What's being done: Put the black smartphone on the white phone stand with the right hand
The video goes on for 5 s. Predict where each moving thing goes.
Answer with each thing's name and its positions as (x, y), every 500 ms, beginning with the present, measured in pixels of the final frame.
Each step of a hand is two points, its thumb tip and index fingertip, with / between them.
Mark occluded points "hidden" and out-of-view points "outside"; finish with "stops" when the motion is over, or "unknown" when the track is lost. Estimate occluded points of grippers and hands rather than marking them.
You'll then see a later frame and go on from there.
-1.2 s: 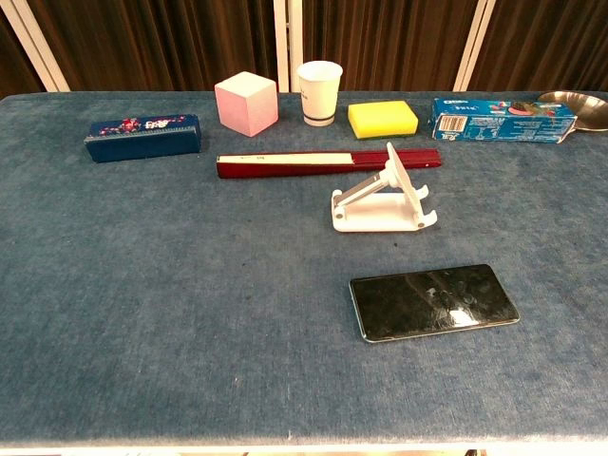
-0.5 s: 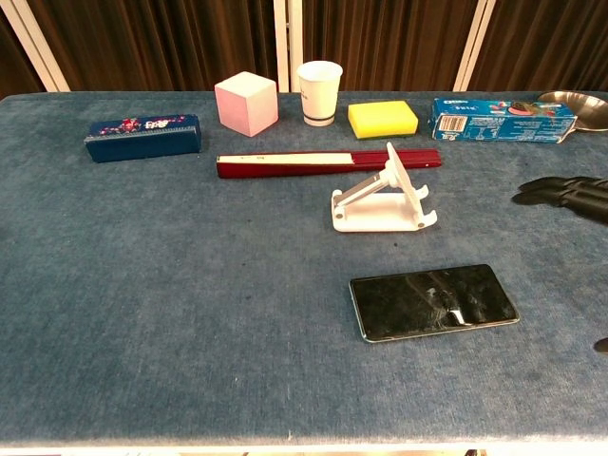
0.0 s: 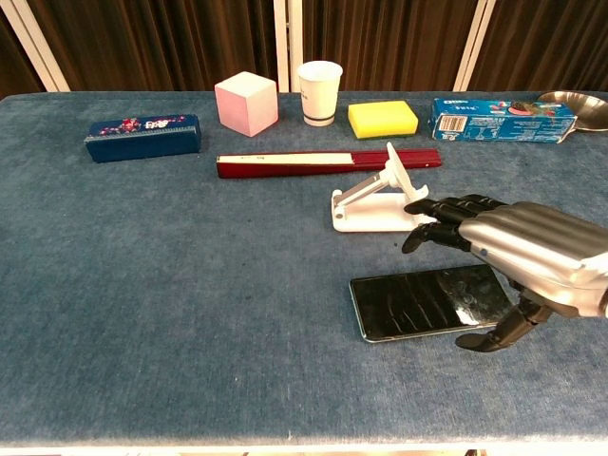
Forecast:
black smartphone: (431, 301) (431, 301) (428, 298) (427, 291) (422, 280) (440, 221) (441, 155) (422, 109) (415, 116) (406, 130) (399, 141)
black and silver robot hand: (457, 341)/(404, 251) (422, 341)/(379, 267) (416, 336)/(375, 270) (412, 326)/(376, 261) (407, 314)/(371, 247) (429, 256)/(389, 180) (432, 182)/(400, 107) (410, 123)/(398, 57) (404, 127)/(394, 62) (394, 140)/(384, 78) (387, 149)/(376, 88)

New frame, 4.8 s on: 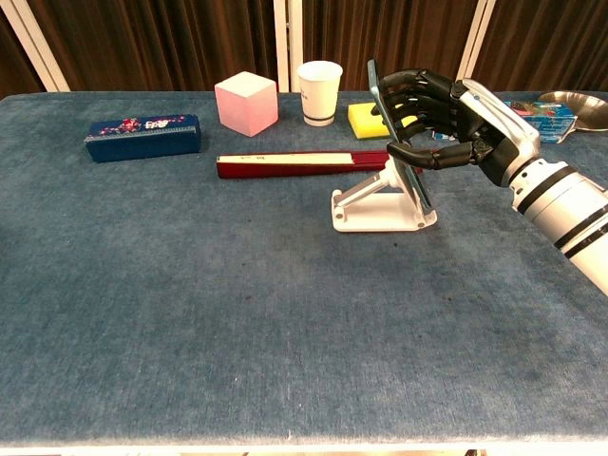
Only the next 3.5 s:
black smartphone: (400, 139) (397, 143) (398, 160) stops
black and silver robot hand: (388, 147)/(377, 86) (386, 151)/(374, 91) (386, 162)/(374, 106) (391, 155)/(379, 104) (393, 175)/(376, 107) (399, 165)/(379, 99) (513, 166)/(498, 56) outside

